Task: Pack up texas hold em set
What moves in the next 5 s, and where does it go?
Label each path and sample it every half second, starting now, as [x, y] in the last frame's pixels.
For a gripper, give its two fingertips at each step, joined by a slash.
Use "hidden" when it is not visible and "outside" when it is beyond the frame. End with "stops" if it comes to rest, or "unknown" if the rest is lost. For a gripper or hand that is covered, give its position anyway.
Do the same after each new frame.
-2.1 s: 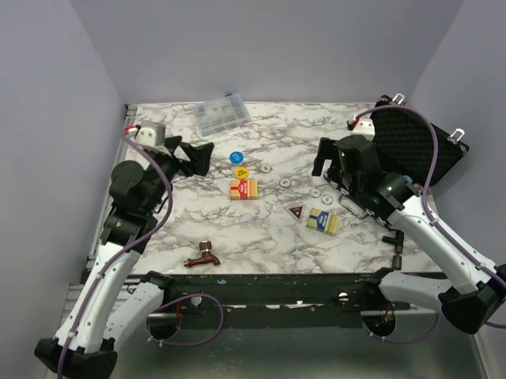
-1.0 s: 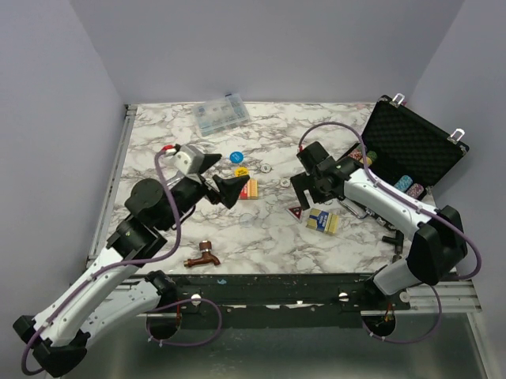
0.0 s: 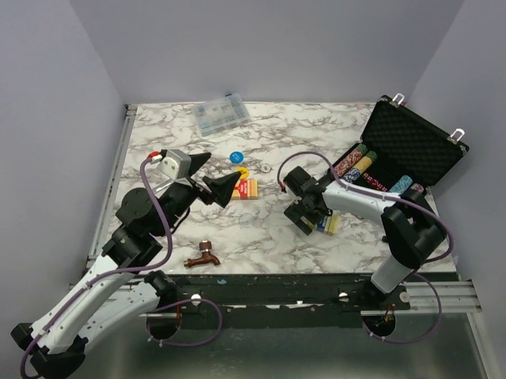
blue card deck box: [324, 221] [323, 220] [324, 220] [325, 220] [330, 216] [337, 209] hidden hidden hidden hidden [380, 177]
robot's left gripper: [213, 154]/[241, 171] [216, 155]/[244, 172] [219, 155]/[246, 173] [219, 156]/[247, 174] [219, 156]/[246, 174] [205, 155]/[233, 175] [205, 161]/[232, 183] [206, 163]/[235, 186] stops
robot's right gripper: [310, 229]/[327, 210] [302, 216]/[321, 202] [308, 223]/[327, 210] [311, 224]/[328, 211] [313, 222]/[326, 211] [338, 192]/[352, 180] [373, 170]/[388, 159] [378, 171]/[392, 160] [378, 173]/[391, 161] [377, 172]/[391, 160] [375, 172]/[396, 156]

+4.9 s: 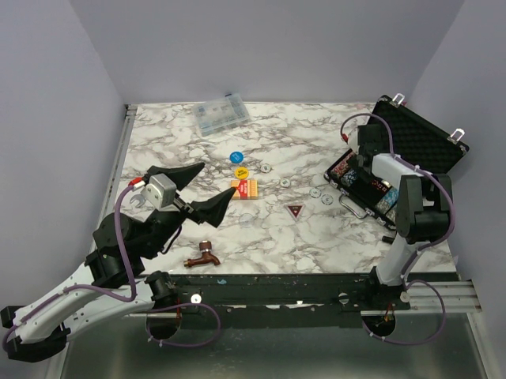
red card deck box: [244, 189] [244, 189] [244, 189] [244, 189] [244, 189] [244, 189] [244, 190] [244, 191] [247, 193] [252, 194] [257, 196]
robot's left gripper: [206, 164]/[236, 187] [208, 164]/[238, 187] [211, 164]/[241, 187] [212, 164]/[242, 187] [193, 156]/[228, 170] [171, 146]/[205, 147] stops
robot's right gripper: [375, 174]/[395, 157] [391, 162]/[397, 159] [394, 168]/[395, 167] [384, 163]/[400, 158] [299, 159]/[321, 145] [257, 174]/[272, 159] [241, 198]/[251, 180] [237, 201]/[244, 181] [235, 200]/[242, 181] [237, 200]/[242, 184] [247, 203]/[254, 188]

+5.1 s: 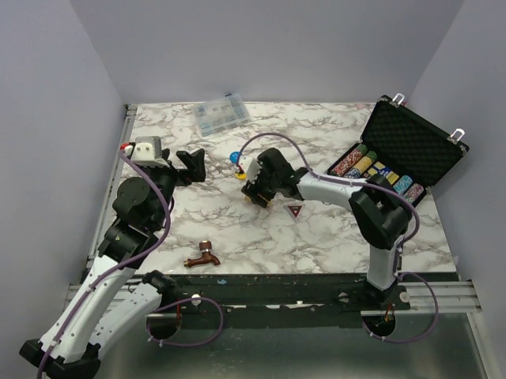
red card deck box: [258, 197] hidden hidden [367, 191] [367, 191] [368, 192] [368, 190] [368, 190] [368, 190] [368, 190] hidden
robot's left gripper: [170, 149]/[202, 148] [182, 150]/[215, 154] [192, 155]/[225, 165] [197, 158]/[230, 171] [197, 157]/[230, 171] [198, 157]/[231, 171] [199, 157]/[232, 171] [202, 157]/[235, 171] [203, 157]/[236, 170] [205, 157]/[239, 169] [207, 157]/[241, 169]
robot's right gripper: [253, 199]/[261, 184] [322, 172]/[338, 160] [361, 185]/[376, 174] [363, 192]/[377, 180] [359, 193]/[376, 179] [364, 184]/[384, 172] [379, 179]/[399, 171] [366, 179]/[389, 172] [351, 144]/[379, 146] [298, 186]/[321, 186] [284, 208]/[306, 203]

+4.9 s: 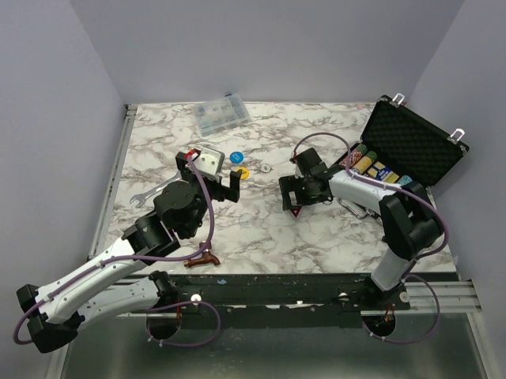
red and black triangular button: [295, 211] [295, 211] [295, 211] [295, 211] [295, 211] [294, 210] [296, 204] [300, 197] hidden [380, 171] hidden
robot's right gripper: [285, 207]/[307, 203] [284, 210]/[306, 204] [284, 209]/[304, 203] [284, 210]/[303, 204] [285, 211]/[303, 205] [286, 211]/[302, 206] [290, 207]/[306, 204] [315, 176]/[332, 178] [376, 161]/[389, 172] [386, 163]/[397, 175] [385, 166]/[395, 178]

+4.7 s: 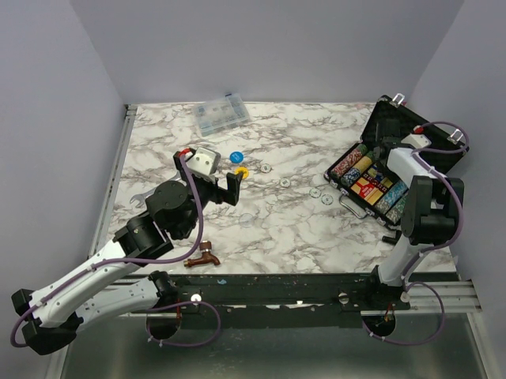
robot's left gripper: [208, 158]/[242, 172] [209, 159]/[242, 172] [209, 159]/[242, 172] [210, 159]/[243, 173] [169, 157]/[206, 159] [171, 156]/[208, 158] [172, 156]/[209, 159] [175, 157]/[212, 160] stops
robot's right gripper: [386, 165]/[396, 177] [384, 165]/[395, 177] [382, 150]/[402, 168] [317, 162]/[342, 168] [244, 222]/[265, 212] [235, 224]/[254, 212] [239, 225]/[253, 215] [240, 224]/[250, 217] [244, 222]/[254, 215] [300, 183]/[313, 182] [367, 185]/[378, 192]

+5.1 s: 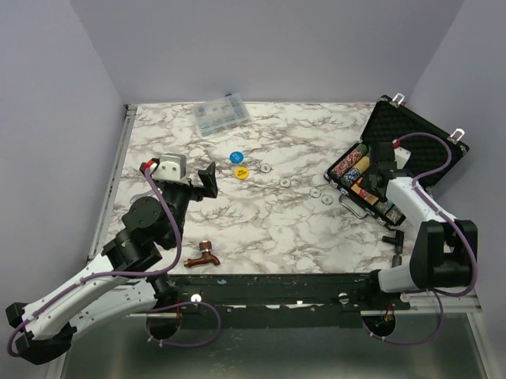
yellow big blind button: [241, 172] [241, 172] [241, 172] [241, 172] [241, 172] [241, 172] [241, 172] [242, 172] [264, 196] [281, 214] [281, 214]
robot's left gripper: [178, 157]/[215, 162] [180, 157]/[216, 162] [184, 157]/[220, 163] stops
robot's right gripper: [368, 187]/[380, 193] [369, 190]/[382, 197] [354, 176]/[376, 187] [260, 177]/[284, 176] [240, 171]/[262, 168] [232, 175]/[254, 169] [230, 175]/[247, 168] [236, 176]/[247, 172] [259, 198]/[270, 194] [273, 218]/[290, 211] [272, 219]/[288, 212]

